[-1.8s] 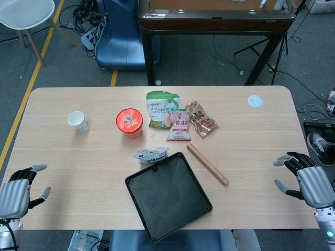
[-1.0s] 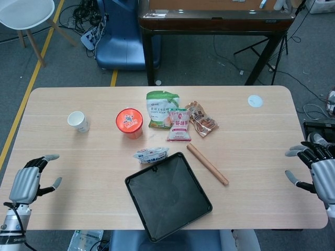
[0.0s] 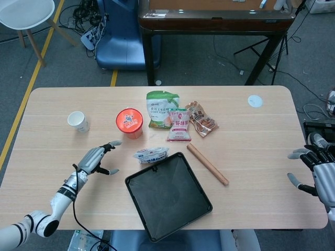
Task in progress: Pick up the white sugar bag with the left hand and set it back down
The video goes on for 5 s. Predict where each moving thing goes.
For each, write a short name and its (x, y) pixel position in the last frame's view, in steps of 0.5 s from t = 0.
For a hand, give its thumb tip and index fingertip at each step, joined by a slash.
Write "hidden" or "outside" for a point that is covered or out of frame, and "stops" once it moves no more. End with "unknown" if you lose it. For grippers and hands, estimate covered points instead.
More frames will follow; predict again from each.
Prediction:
white sugar bag: (152, 155) (152, 155) (152, 155) (153, 156) (152, 155) (146, 151) (144, 156) (143, 163) (140, 166) (133, 166) (132, 169)
left robot hand: (118, 170)/(121, 143) (135, 168)/(139, 143) (146, 167)/(150, 143) (153, 166)/(157, 143) (154, 162)/(155, 145) (148, 157)/(150, 143) (143, 158)/(148, 148) (142, 162)/(146, 156) (138, 165)/(141, 162) (134, 166)/(133, 164) (133, 168)/(131, 165)
right robot hand: (288, 174)/(288, 157) (291, 175)/(290, 157) (294, 175)/(293, 158) (296, 176)/(296, 159) (296, 176)/(296, 159) (295, 175)/(296, 158) (294, 176)/(294, 159) (295, 177)/(296, 160) stops

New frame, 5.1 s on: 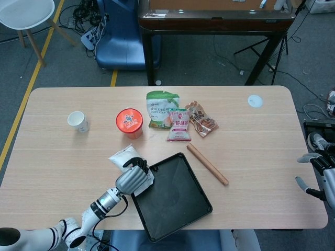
white sugar bag: (132, 169) (140, 161) (142, 155) (140, 155) (142, 155) (144, 155) (145, 157) stops
left robot hand: (133, 168)/(131, 166) (138, 161)/(141, 154) (143, 159)/(144, 147) (144, 160)/(143, 146) (144, 161)/(145, 133) (145, 162)/(148, 138) (146, 165)/(151, 144) (144, 166)/(149, 146) (138, 161)/(142, 140) (119, 148)/(119, 126) (78, 154)/(74, 130)
right robot hand: (297, 177)/(297, 161) (297, 177)/(298, 161) (297, 177)/(297, 161) (295, 177)/(296, 161) (296, 177)/(297, 161) (298, 178)/(298, 161) (295, 177)/(296, 161) (294, 177)/(295, 161) (292, 176)/(293, 159) (292, 175)/(292, 158) (283, 175)/(282, 159)

